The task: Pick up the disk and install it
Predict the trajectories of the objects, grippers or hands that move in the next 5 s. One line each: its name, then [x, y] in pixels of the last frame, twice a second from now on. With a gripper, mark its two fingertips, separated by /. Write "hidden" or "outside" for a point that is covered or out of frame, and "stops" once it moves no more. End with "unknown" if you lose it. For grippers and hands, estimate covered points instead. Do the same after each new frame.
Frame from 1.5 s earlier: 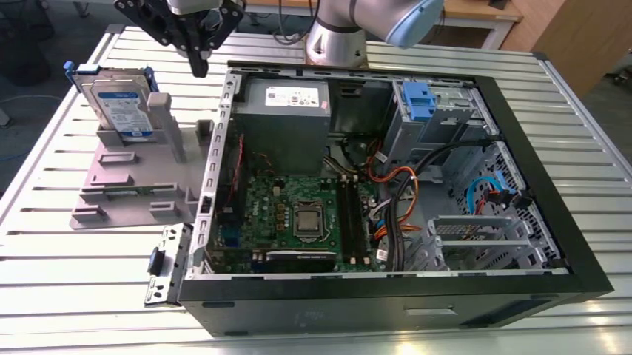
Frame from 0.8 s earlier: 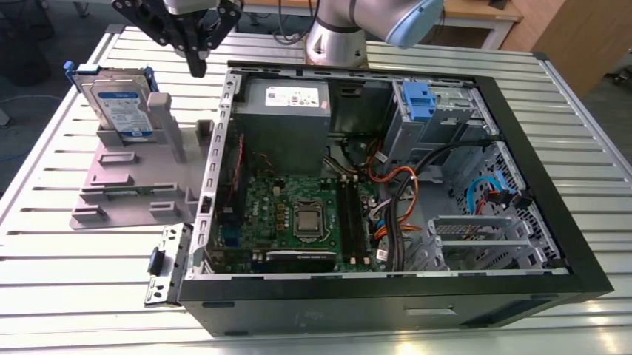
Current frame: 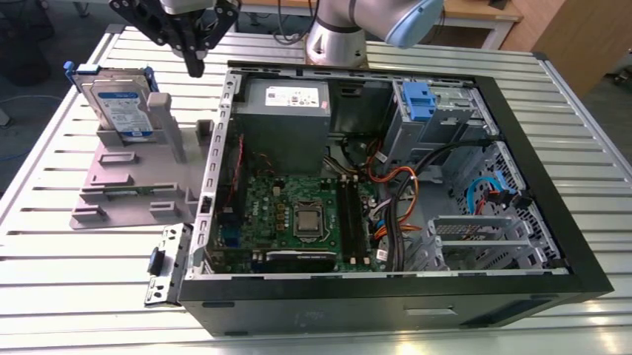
gripper: [200, 73]/[200, 73] [199, 73]/[199, 73] [198, 73]/[198, 73] [196, 73]/[196, 73] [195, 73]/[195, 73] [194, 73]/[194, 73] [192, 73]/[192, 73] [191, 73]/[191, 73] stops

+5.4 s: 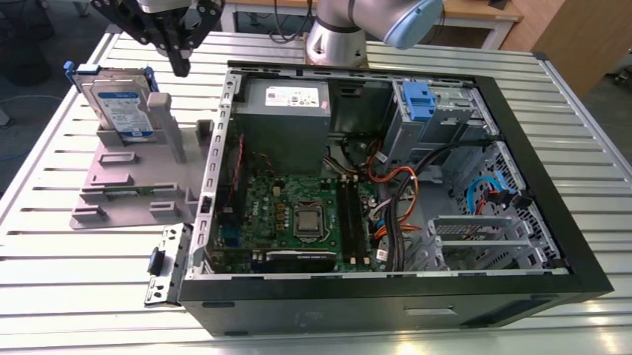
gripper: [186, 72]/[186, 72] [184, 72]/[184, 72] [183, 72]/[182, 72] [181, 72]/[181, 72] [179, 72]/[179, 72] [177, 72]/[176, 72] [174, 72]/[174, 72] [172, 72]/[172, 72] [170, 72]/[170, 72] stops

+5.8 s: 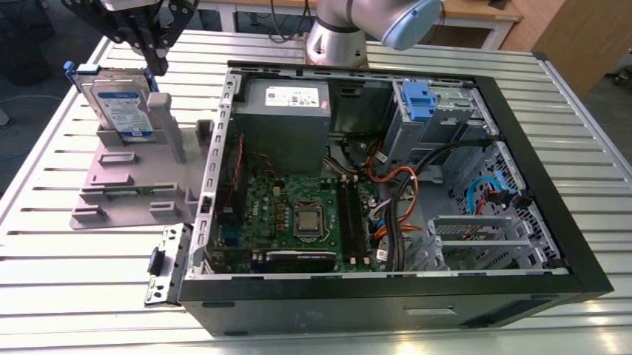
gripper: [163, 72]/[163, 72] [161, 71]/[161, 71] [159, 71]/[159, 71] [158, 71]/[157, 71] [156, 71]/[156, 71] [154, 71]/[154, 71] [152, 71]/[152, 71] [150, 71]/[150, 71] [148, 71]/[148, 71] stops

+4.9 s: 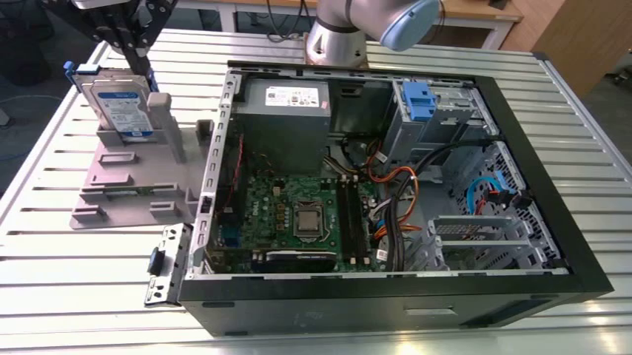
gripper: [145, 71]/[145, 71] [144, 71]/[144, 71] [142, 71]/[142, 71] [140, 71]/[140, 71] [138, 71]/[138, 71] [137, 70]/[136, 70] [135, 70]/[135, 70] [133, 70]/[133, 70] [132, 70]/[132, 70] stops

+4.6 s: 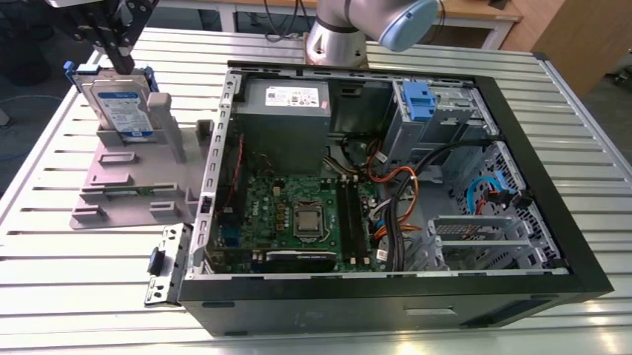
gripper: [129, 70]/[129, 70] [128, 70]/[127, 70] [126, 70]/[126, 70] [124, 70]/[124, 70] [123, 70]/[123, 70] [121, 70]/[121, 70] [119, 70]/[119, 70] [115, 70]/[115, 70] [112, 69]/[111, 69] [109, 69]/[109, 69] [106, 69]/[106, 69]

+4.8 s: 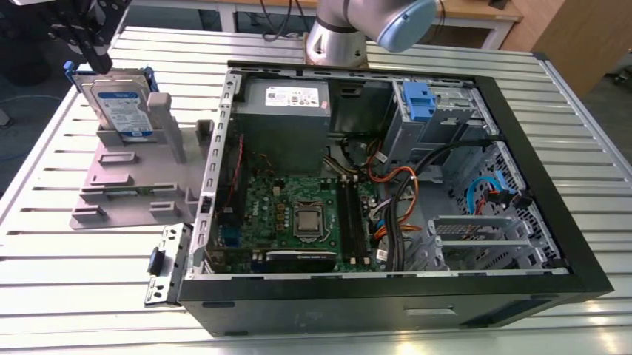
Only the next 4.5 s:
gripper: [107, 69]/[107, 69] [104, 69]/[103, 69] [101, 69]/[101, 69] [99, 69]/[99, 69] [97, 69]/[96, 69] [94, 69]/[94, 69] [92, 70]/[91, 69] [89, 70]/[89, 69] [87, 69]/[87, 69] [84, 70]/[83, 70]

